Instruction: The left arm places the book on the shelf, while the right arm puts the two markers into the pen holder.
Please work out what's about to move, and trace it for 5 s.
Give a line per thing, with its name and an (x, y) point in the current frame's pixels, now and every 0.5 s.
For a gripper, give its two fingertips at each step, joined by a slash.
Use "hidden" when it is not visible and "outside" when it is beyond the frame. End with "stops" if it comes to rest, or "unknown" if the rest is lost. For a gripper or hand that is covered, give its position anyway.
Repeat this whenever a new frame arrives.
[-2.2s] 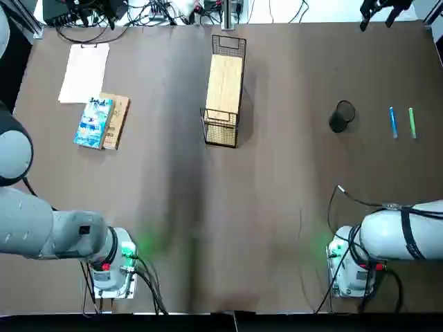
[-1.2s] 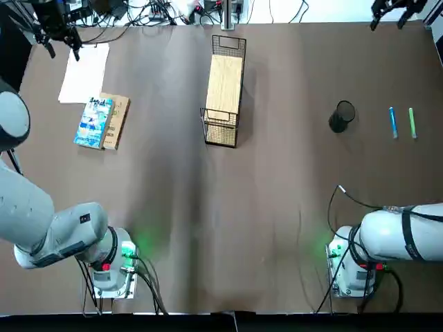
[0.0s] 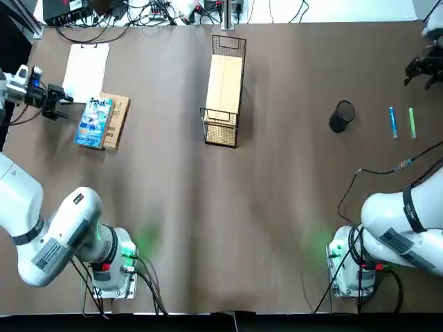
blue book: (94, 122) (94, 122) (94, 122) (94, 122) (95, 123) (96, 122) (95, 117) (106, 102) (120, 83) (136, 65) (168, 77)
blue marker: (393, 122) (393, 122) (393, 122) (393, 122) (393, 122) (393, 122) (403, 104) (397, 94) (385, 89) (374, 84) (357, 88)
left gripper: (68, 117)/(73, 100) (78, 122)/(82, 105) (81, 122)/(86, 105) (83, 118)/(89, 102) (86, 114)/(91, 104) (88, 110)/(91, 106) (86, 104)/(89, 101) (95, 88)/(98, 85) (109, 69)/(112, 66) (124, 51)/(126, 48) (155, 62)/(159, 59)
right gripper: (405, 85)/(426, 89) (390, 101)/(407, 104) (386, 109)/(400, 112) (388, 113)/(399, 115) (389, 115)/(395, 116) (389, 112)/(393, 113) (394, 94)/(398, 96) (388, 84)/(392, 86) (378, 78)/(381, 80) (368, 72)/(371, 74) (355, 75)/(358, 77)

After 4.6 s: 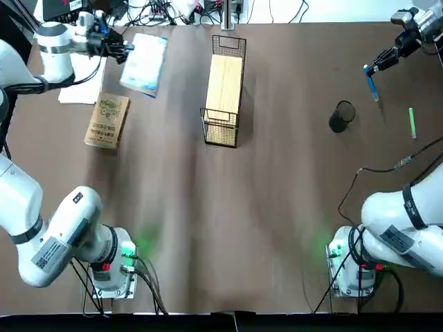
blue book: (144, 64) (174, 80) (189, 79) (204, 80) (207, 83) (210, 85) (213, 88) (215, 91) stops
blue marker: (371, 83) (353, 89) (347, 99) (342, 117) stops
green marker: (412, 123) (412, 123) (412, 123) (412, 123) (412, 123) (412, 123) (412, 123) (412, 123) (412, 123) (412, 124) (405, 114)
left gripper: (131, 50)/(134, 47) (161, 65)/(165, 62) (175, 64)/(179, 61) (189, 66)/(193, 63) (193, 68)/(197, 66) (196, 71)/(200, 69) (199, 75)/(202, 72) (202, 78)/(205, 75) (204, 80)/(208, 77) (203, 84)/(207, 75) (200, 86)/(202, 73)
right gripper: (365, 71)/(369, 73) (352, 76)/(355, 78) (348, 86)/(351, 89) (348, 84)/(357, 92) (371, 84)/(381, 90) (395, 85)/(406, 87) (416, 88)/(428, 88) (413, 104)/(424, 105) (406, 113)/(415, 116) (406, 114)/(412, 116) (399, 103)/(403, 104)

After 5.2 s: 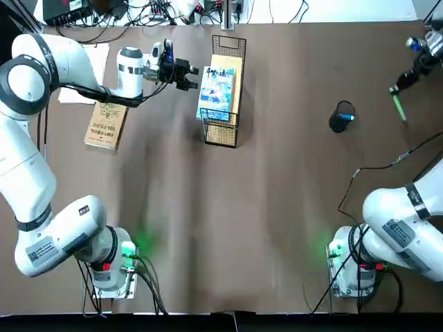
green marker: (398, 104) (378, 83) (355, 91) (351, 99) (348, 106) (345, 111) stops
left gripper: (197, 86)/(199, 71) (178, 81)/(179, 62) (152, 76)/(162, 59) (127, 57)/(144, 47) (102, 39)/(125, 36) (85, 28)/(112, 29) (84, 32)/(110, 30) (86, 26)/(113, 28) stops
right gripper: (391, 91)/(395, 93) (375, 68)/(378, 70) (358, 77)/(360, 80) (357, 77)/(360, 80) (356, 77)/(359, 80) (357, 71)/(361, 74) (362, 56)/(364, 59) (358, 50)/(364, 55) (358, 43)/(371, 48) (356, 36)/(376, 41) (355, 30)/(378, 33)

